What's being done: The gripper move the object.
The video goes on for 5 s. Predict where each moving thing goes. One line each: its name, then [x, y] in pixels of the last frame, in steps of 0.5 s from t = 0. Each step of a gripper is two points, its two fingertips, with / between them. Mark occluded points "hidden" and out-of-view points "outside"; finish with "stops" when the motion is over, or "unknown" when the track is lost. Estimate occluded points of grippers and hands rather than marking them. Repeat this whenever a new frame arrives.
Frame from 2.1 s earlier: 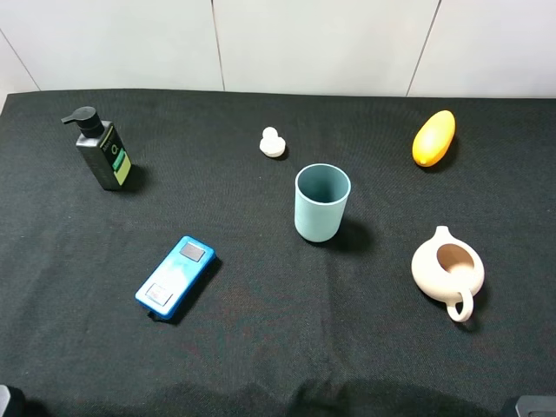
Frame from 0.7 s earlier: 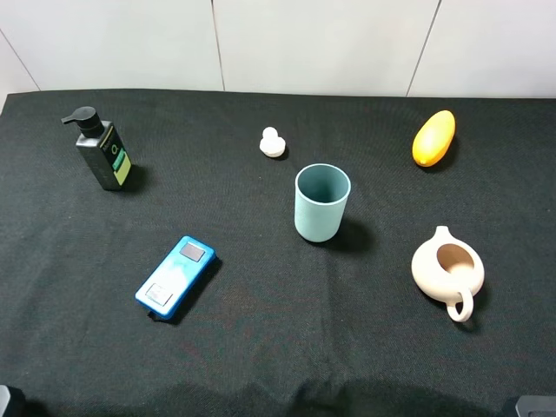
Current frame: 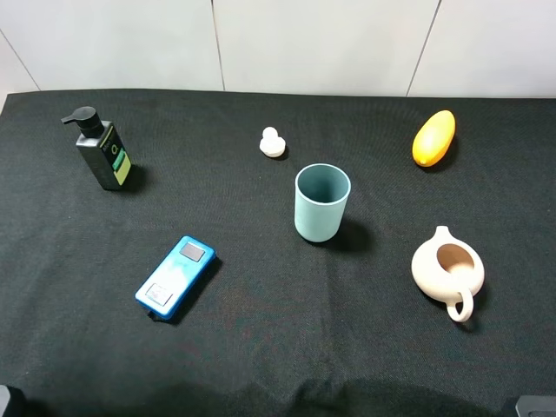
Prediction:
black robot gripper: outside outside outside [5, 77]/[70, 82] [14, 91]/[89, 95] [29, 120]/[98, 122] [62, 146]/[122, 148] [75, 152]/[127, 154] [86, 152]/[120, 154] [90, 152]/[115, 155] [84, 147]/[110, 151]

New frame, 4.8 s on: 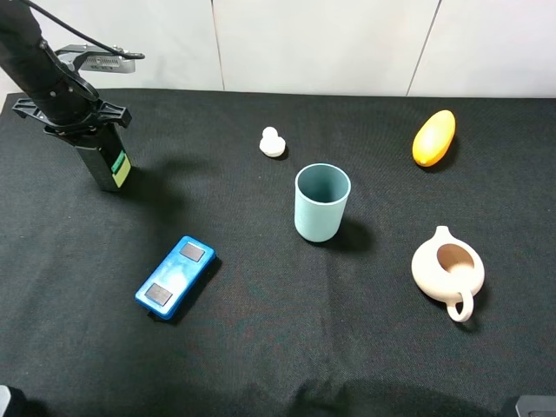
black pump bottle with green label: [101, 152] [90, 141] [81, 124] [100, 102] [144, 77] [210, 74] [272, 76] [295, 96] [299, 111] [301, 114] [303, 116]
black robot gripper: [89, 152]/[115, 155] [79, 141]/[105, 145] [69, 125]/[97, 129] [88, 103]/[116, 107] [132, 77]/[160, 81] [197, 75]/[224, 80] [260, 77]/[286, 83] [285, 97]/[308, 104] [289, 112]/[310, 118] [291, 114]/[312, 120] [293, 116]/[313, 122]

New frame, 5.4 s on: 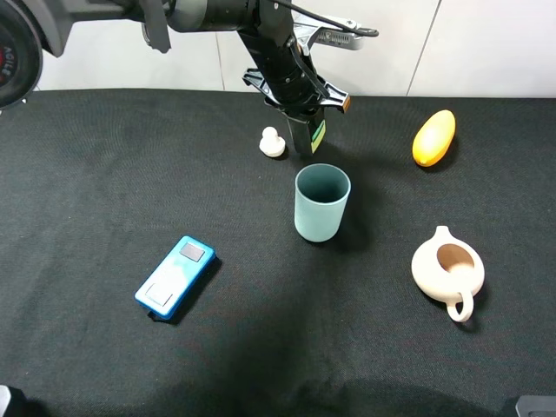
black robot gripper: [295, 117]/[314, 123] [294, 117]/[320, 126] [289, 115]/[322, 126] [280, 106]/[318, 118] [271, 100]/[312, 114] [258, 73]/[303, 92] [254, 30]/[307, 53] outside outside outside outside

